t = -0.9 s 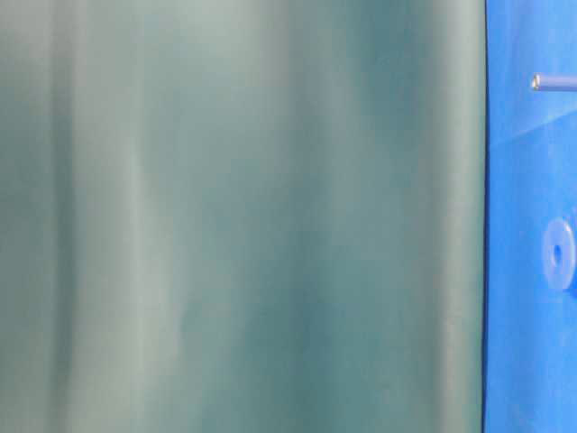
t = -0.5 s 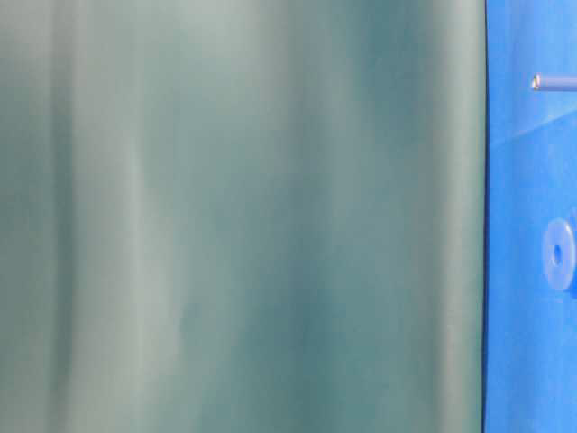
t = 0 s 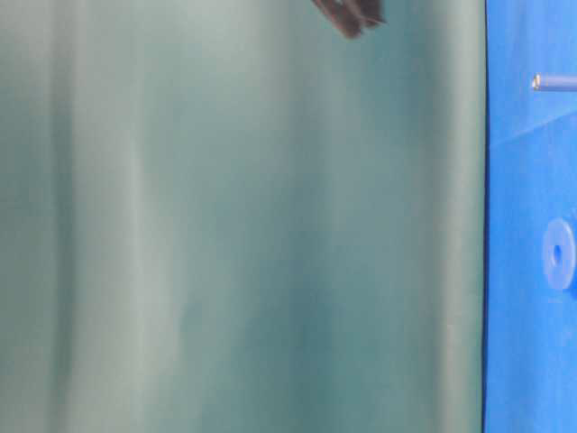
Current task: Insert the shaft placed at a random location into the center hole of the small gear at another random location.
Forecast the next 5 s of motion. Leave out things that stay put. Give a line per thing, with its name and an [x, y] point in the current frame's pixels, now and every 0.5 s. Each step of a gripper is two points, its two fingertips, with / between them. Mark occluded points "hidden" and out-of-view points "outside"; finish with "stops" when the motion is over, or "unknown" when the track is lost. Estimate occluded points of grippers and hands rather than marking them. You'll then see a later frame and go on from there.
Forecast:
light blue shaft with metal tip: [569, 83] [569, 83] [569, 83] [568, 83] [532, 102] [497, 121] [470, 158] [471, 260] [501, 262] [514, 263] [471, 266]
black robot gripper: [353, 35]/[375, 24] [419, 55]/[431, 47] [484, 74]/[486, 70] [548, 94]/[540, 92] [510, 113]/[504, 111] [473, 132]/[467, 129] [445, 169]/[440, 166] [445, 271]/[440, 268] [474, 275]/[469, 272] [488, 280]/[482, 276] [446, 279]/[440, 275]

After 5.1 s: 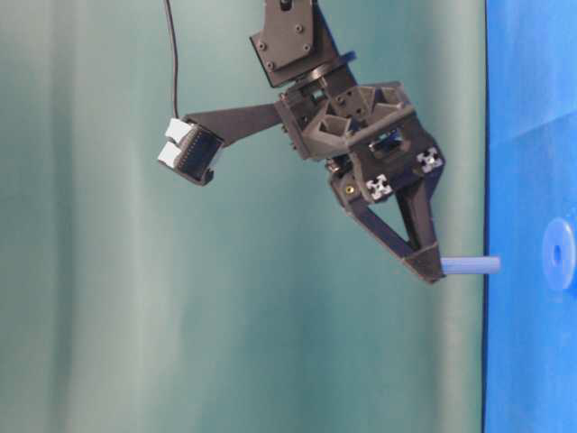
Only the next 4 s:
light blue shaft with metal tip: [463, 266] [514, 261] [551, 258] hidden hidden hidden [573, 256] stops
black robot gripper: [437, 279]/[432, 275] [488, 275]/[482, 272] [527, 273]/[521, 270] [550, 271]/[544, 267] [554, 271]/[548, 267] [573, 274]/[549, 260] [492, 277]/[465, 256] [445, 234]/[419, 219] [412, 184]/[387, 176]

